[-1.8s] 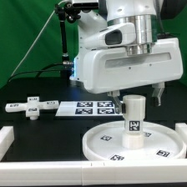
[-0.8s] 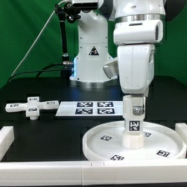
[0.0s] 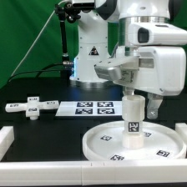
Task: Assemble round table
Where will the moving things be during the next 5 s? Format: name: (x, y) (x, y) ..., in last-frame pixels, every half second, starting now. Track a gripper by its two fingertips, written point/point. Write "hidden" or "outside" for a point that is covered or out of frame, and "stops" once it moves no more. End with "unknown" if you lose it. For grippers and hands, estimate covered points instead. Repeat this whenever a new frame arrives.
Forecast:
gripper: (151, 117)/(133, 110) (148, 118)/(128, 111) (139, 118)/(127, 113) (135, 118)/(128, 113) (132, 118)/(132, 113) (127, 118)/(141, 113) (126, 117)/(144, 114) (122, 117)/(144, 116) (123, 116)/(143, 116) (125, 115)/(141, 118) (126, 114)/(142, 118)

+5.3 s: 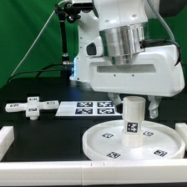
gripper: (123, 113)/(151, 115) (121, 114)/(154, 112) (122, 115)/(154, 108) (123, 116)/(149, 108) (131, 118)/(141, 107) (133, 119)/(133, 108) (143, 119)/(127, 110) (143, 120)/(124, 111) (139, 119)/(127, 113) (136, 119)/(129, 113) (129, 120)/(132, 114)

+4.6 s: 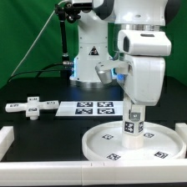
gripper: (135, 119)/(130, 113) (128, 120)/(133, 114) (125, 119)/(138, 114) (124, 118)/(142, 115) (124, 116)/(145, 116) (124, 115)/(144, 117) (131, 113)/(144, 118) (132, 113)/(143, 119) (126, 113)/(154, 117) (123, 116)/(156, 115) (122, 117)/(155, 111)

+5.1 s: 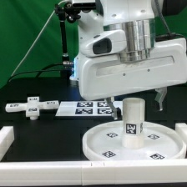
gripper: (122, 118)/(154, 111) (128, 119)/(150, 110) (132, 120)/(144, 110) (141, 120)/(139, 110) (143, 121)/(130, 111) (139, 119)/(130, 113) (137, 120)/(131, 113) (133, 119)/(136, 112) (129, 118)/(140, 112) (121, 115)/(138, 108) (84, 94)/(108, 89)

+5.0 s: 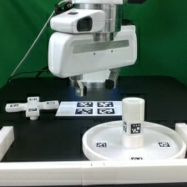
gripper: (84, 94)/(108, 89) (84, 96)/(107, 90) (48, 100)/(70, 92) (46, 102)/(67, 93) (31, 102)/(50, 93) (25, 102)/(43, 93) (18, 99)/(35, 92) (23, 103)/(41, 95) (22, 105)/(41, 98) (22, 108)/(41, 100) (23, 110)/(41, 101)

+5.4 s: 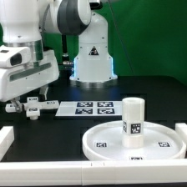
white cross-shaped table base: (33, 107) (32, 107) (49, 96) (75, 80) (95, 77) (107, 73) (121, 70) (137, 77) (136, 81) (134, 83) (132, 84)
gripper: (22, 111)/(39, 102) (24, 110)/(36, 104) (37, 99)/(50, 93) (77, 78)/(91, 73) (88, 78)/(102, 73) (108, 69)/(121, 63) (112, 72)/(124, 65) (134, 80)/(144, 72) (128, 84)/(137, 77) (126, 87)/(135, 80) (127, 86)/(136, 79)

